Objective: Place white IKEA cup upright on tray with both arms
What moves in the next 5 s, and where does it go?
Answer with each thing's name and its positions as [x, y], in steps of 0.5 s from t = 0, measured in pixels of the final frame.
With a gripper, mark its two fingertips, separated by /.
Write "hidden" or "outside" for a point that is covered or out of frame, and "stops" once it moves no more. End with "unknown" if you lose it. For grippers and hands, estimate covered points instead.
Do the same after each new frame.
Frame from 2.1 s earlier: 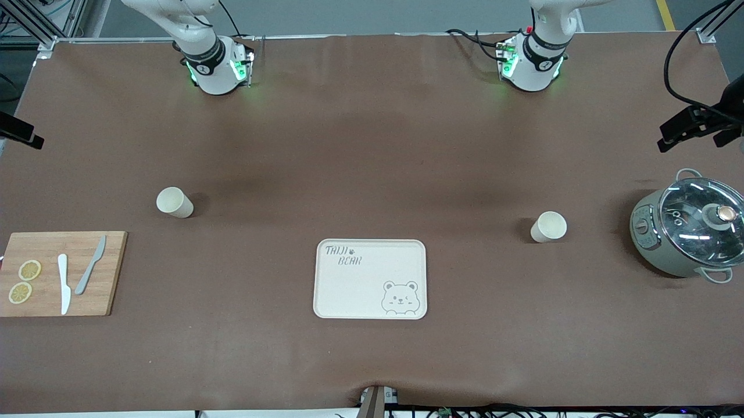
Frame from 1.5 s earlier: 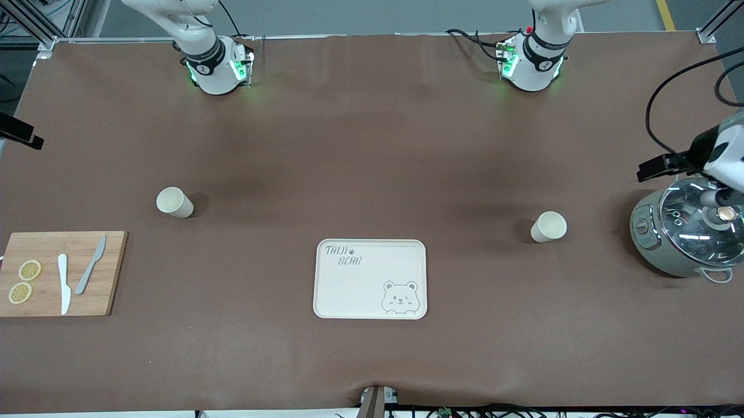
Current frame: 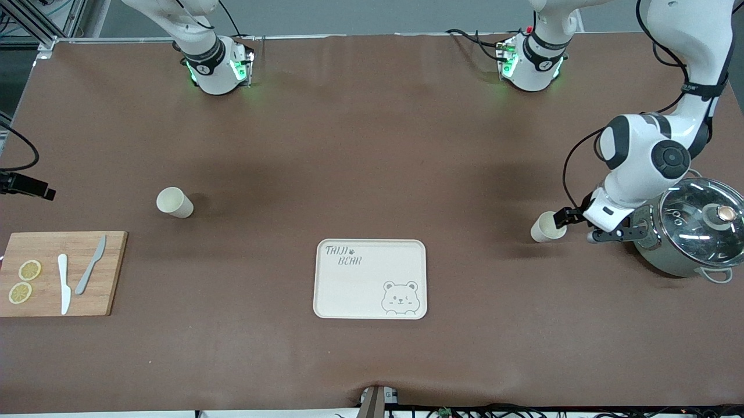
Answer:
white cup: [549, 226] [549, 226] [540, 233] [498, 241] [454, 249] [422, 255] [410, 255] stops
white cup: [174, 202] [174, 202] [174, 202] [174, 202] [174, 202] [174, 202] [174, 203] [174, 208] [178, 217] [213, 245] [274, 267]
robot's left gripper: [558, 227]/[587, 225] [558, 228]/[564, 227] [552, 235]/[553, 235] [519, 242]/[520, 242] [461, 252]/[462, 252] [429, 257]/[430, 257] [421, 256]/[422, 256] [413, 265]/[433, 263] [450, 274]/[486, 267] [509, 261]/[546, 249] [589, 232]/[628, 215]
robot's right gripper: [9, 190]/[52, 196] [28, 208]/[69, 214] [59, 205]/[95, 211] [94, 202]/[125, 207] [122, 201]/[151, 207] [144, 198]/[171, 205] [149, 193]/[171, 199] [163, 198]/[164, 198] [160, 210]/[161, 211] [195, 242]/[196, 242] [271, 260]/[271, 260]

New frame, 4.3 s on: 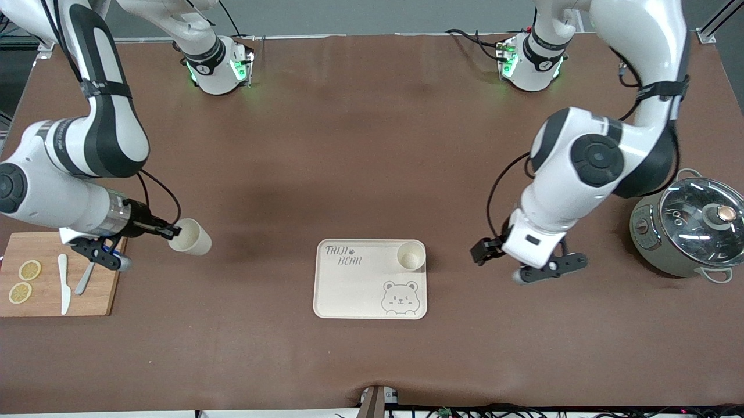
white cup: [191, 237] [257, 262] [302, 272] [326, 267] [332, 261] stops
robot's left gripper: [479, 262]/[516, 253] [567, 248]/[605, 232] [619, 200]/[662, 186] [650, 172]/[697, 161] [653, 168]/[702, 159] [655, 163]/[704, 154] [654, 156]/[705, 149] [637, 144]/[688, 139] [629, 139]/[680, 135] stops
robot's right gripper: [177, 231]/[178, 231] [246, 255]/[247, 255] [297, 264]/[297, 264] [318, 259]/[319, 260] [327, 255]/[327, 255] [324, 247]/[333, 258] [312, 236]/[333, 261] [255, 238]/[279, 266] [159, 230]/[190, 257] [93, 201]/[134, 219] [38, 175]/[84, 179]

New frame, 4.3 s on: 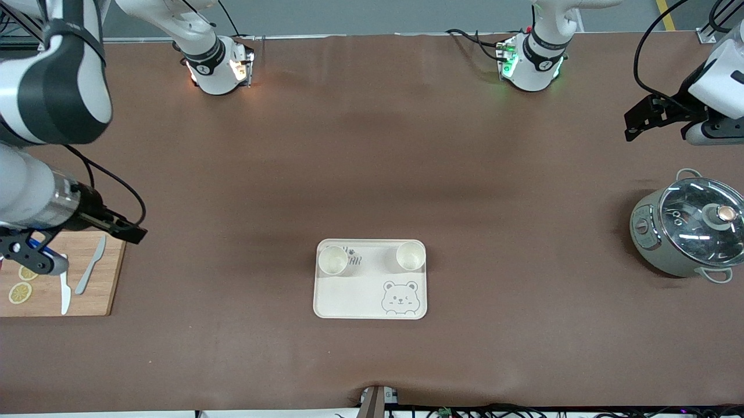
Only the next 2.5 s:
robot's right gripper: [106, 212]/[143, 234] [63, 181]/[107, 189] [5, 156]/[54, 160] [29, 148]/[74, 150] [38, 148]/[81, 152] [38, 148]/[82, 152]

